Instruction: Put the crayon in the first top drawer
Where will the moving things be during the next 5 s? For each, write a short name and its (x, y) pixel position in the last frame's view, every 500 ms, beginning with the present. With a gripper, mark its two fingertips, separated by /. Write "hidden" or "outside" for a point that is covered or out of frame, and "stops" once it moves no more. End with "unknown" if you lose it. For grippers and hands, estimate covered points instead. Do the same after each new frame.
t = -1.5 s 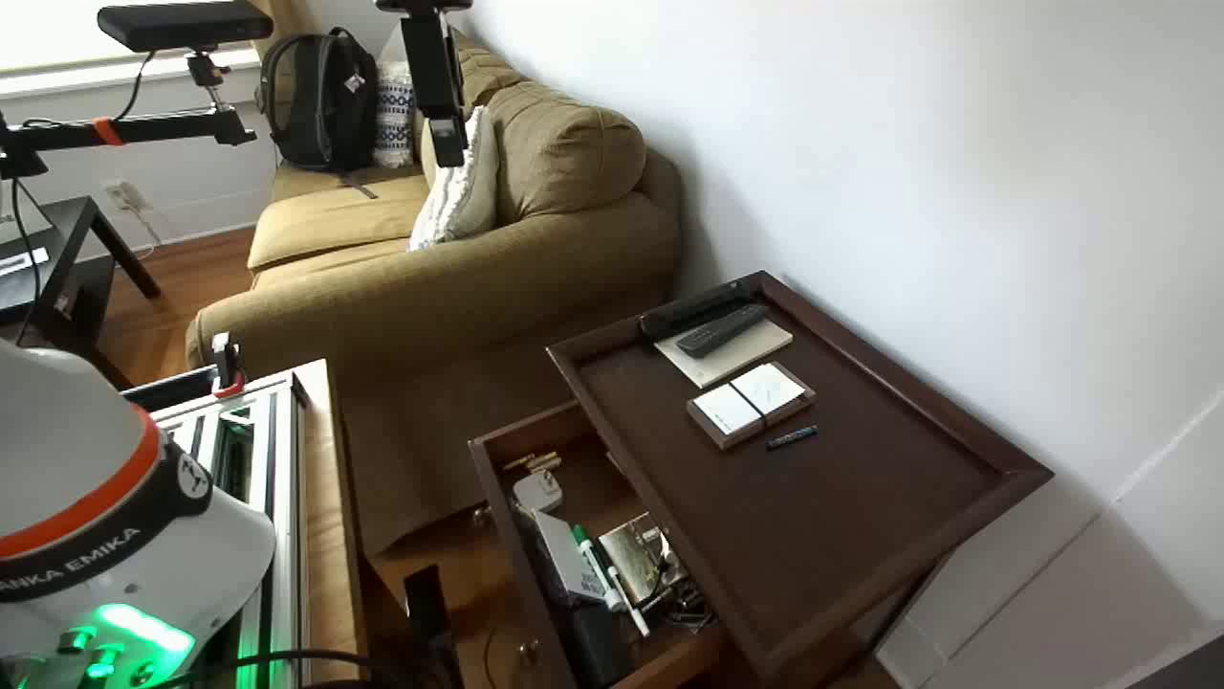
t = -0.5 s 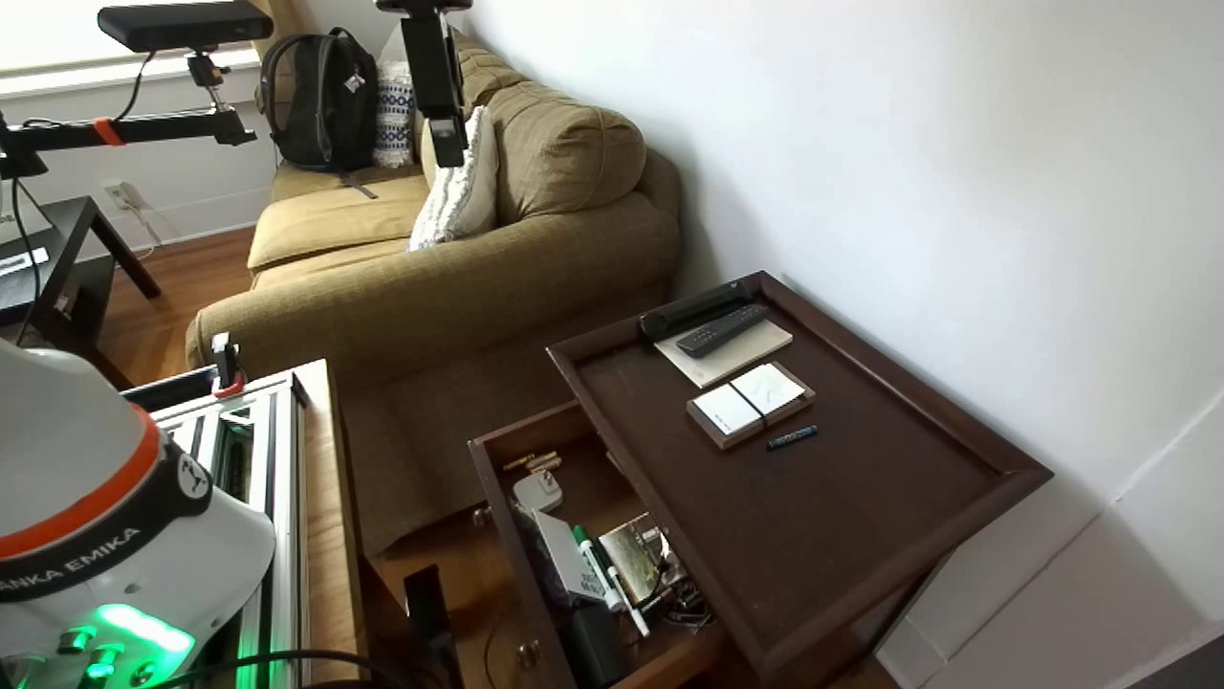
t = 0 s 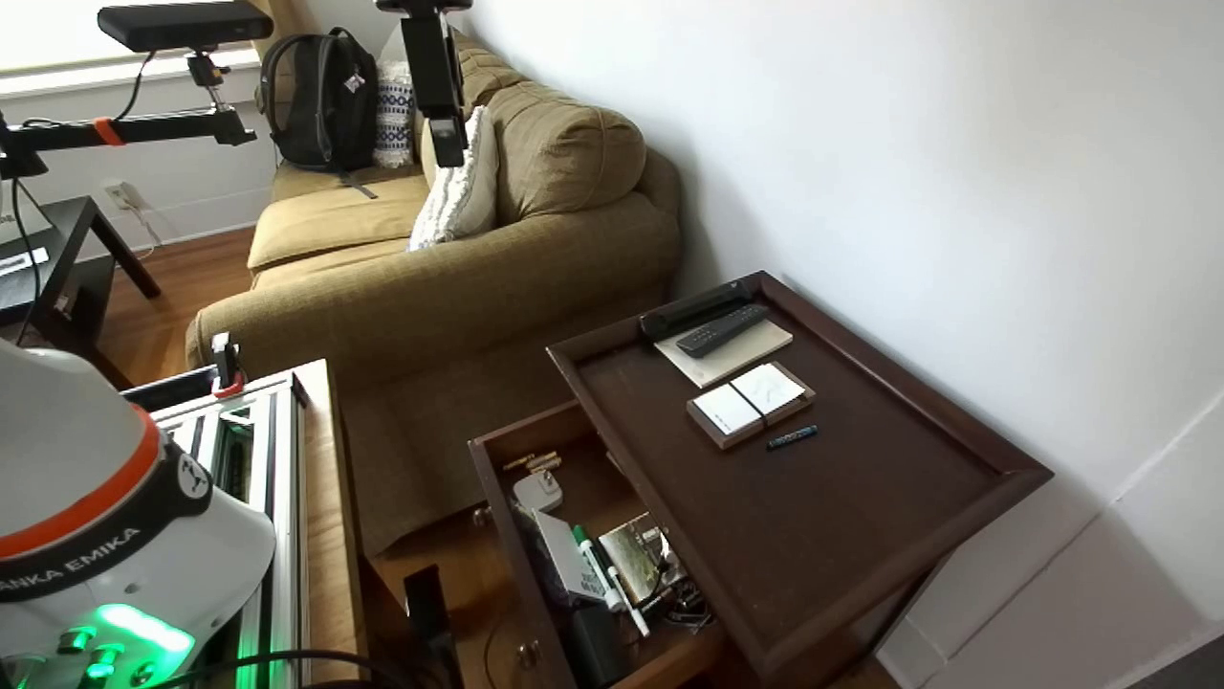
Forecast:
gripper: (457, 166)/(461, 151) (457, 166)/(461, 151) (461, 167)/(467, 152) (556, 225)/(561, 196) (639, 292)/(626, 258) (657, 330)/(642, 290) (677, 368)/(669, 319) (773, 443)/(746, 375) (818, 466)/(777, 403) (841, 468)/(796, 411) (840, 470)/(797, 413)

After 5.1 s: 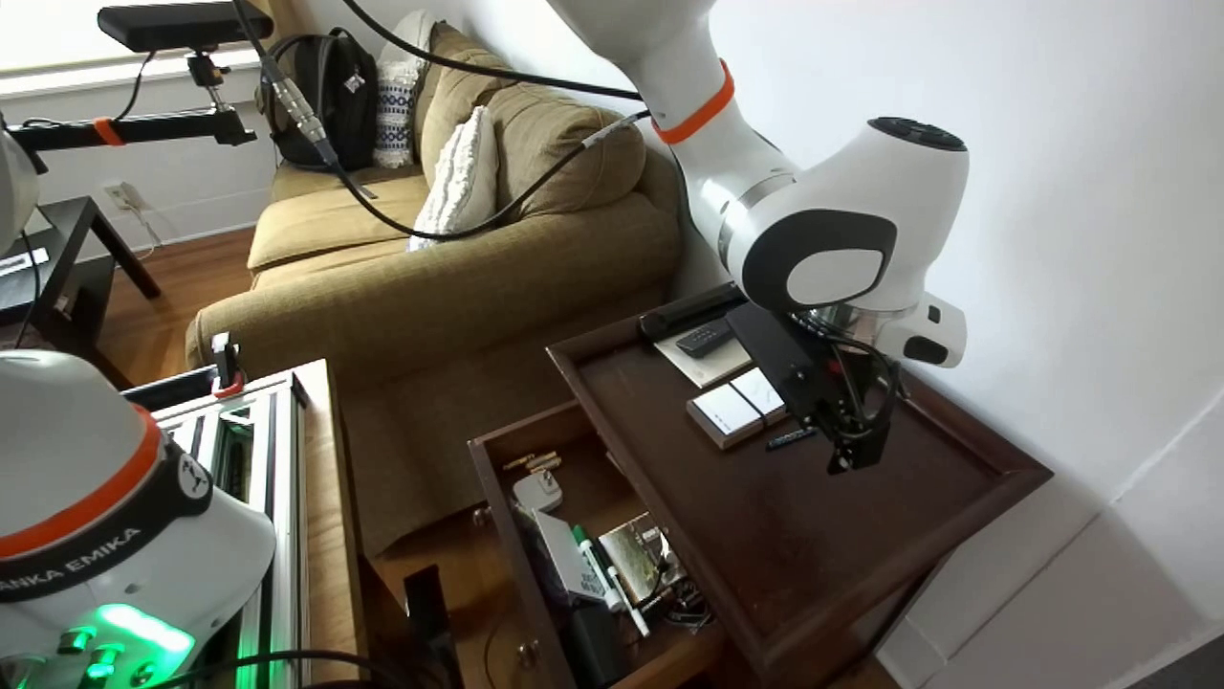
blue crayon: (792, 436) (792, 438) (793, 439) (793, 440) (794, 440) (802, 451) (802, 459) (767, 454) (713, 449) (683, 453) (653, 457)
gripper: (836, 470)/(793, 414) (829, 474)/(787, 420) (830, 476)/(788, 425) (832, 475)/(794, 431) (831, 474)/(796, 434) (827, 463)/(817, 451) (821, 462)/(817, 456) (793, 459)/(789, 452) (730, 457)/(729, 450) (704, 474)/(705, 468) (692, 474)/(692, 468)

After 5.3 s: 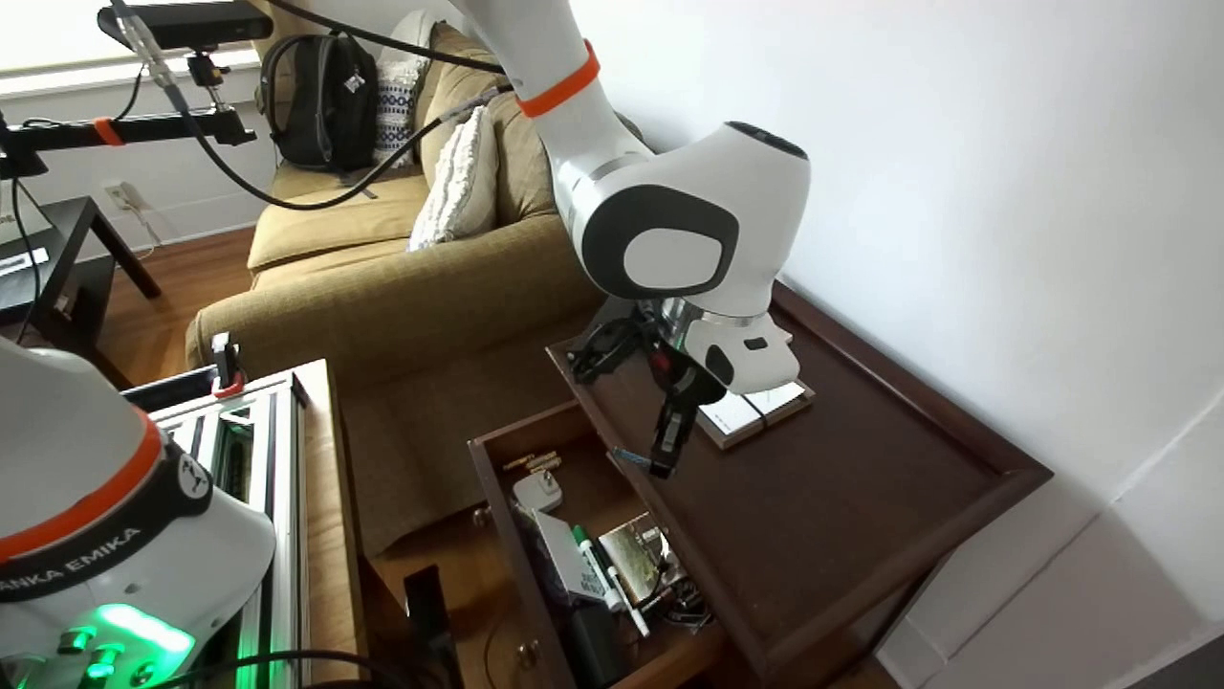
blue crayon: (637, 459) (599, 467) (579, 486) (576, 509) hidden hidden hidden hidden hidden (662, 565) (662, 565)
gripper: (660, 473)/(662, 467) (614, 481)/(618, 476) (592, 499)/(597, 494) (597, 524)/(602, 518) (608, 546)/(614, 541) (609, 569)/(615, 564) (616, 577)/(622, 571) (603, 587)/(620, 572) (575, 598)/(623, 555) (555, 579)/(607, 525) (555, 553)/(593, 495)

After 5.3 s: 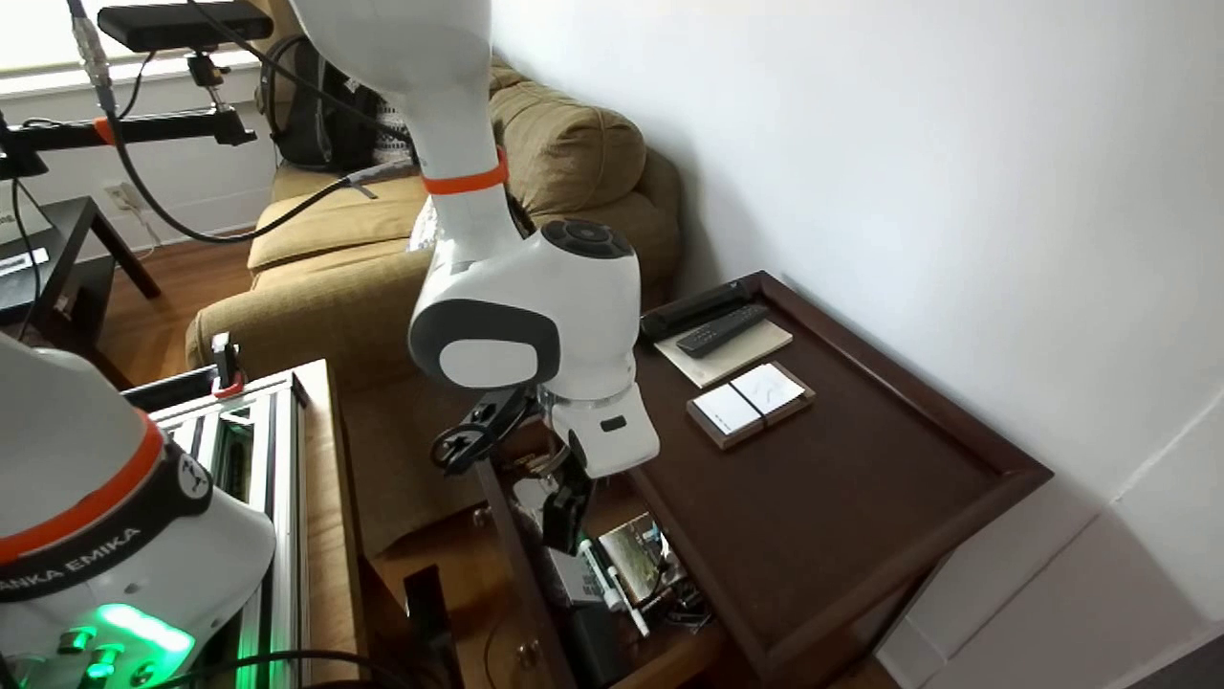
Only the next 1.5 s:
gripper: (571, 545)/(598, 485) (605, 491)/(605, 431) (611, 468)/(599, 409) (615, 479)/(598, 419)

